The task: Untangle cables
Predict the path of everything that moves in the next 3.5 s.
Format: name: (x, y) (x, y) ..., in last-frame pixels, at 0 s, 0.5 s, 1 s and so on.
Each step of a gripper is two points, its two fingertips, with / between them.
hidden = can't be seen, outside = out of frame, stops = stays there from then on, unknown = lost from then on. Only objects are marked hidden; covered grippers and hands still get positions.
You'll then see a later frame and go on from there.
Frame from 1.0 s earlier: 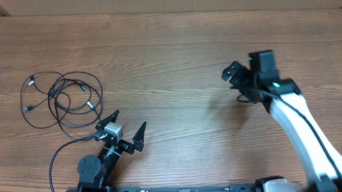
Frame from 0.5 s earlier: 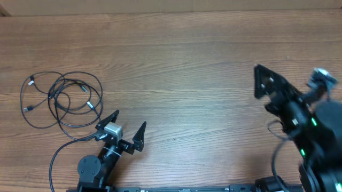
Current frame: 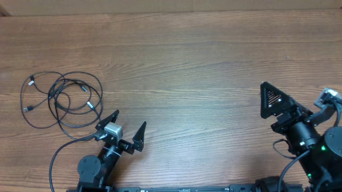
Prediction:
robot's right gripper: (264, 86)/(282, 96) (261, 110)/(279, 120) (268, 116)/(284, 122) (284, 107)/(298, 100) (255, 102)/(274, 104) (249, 105)/(270, 109) stops

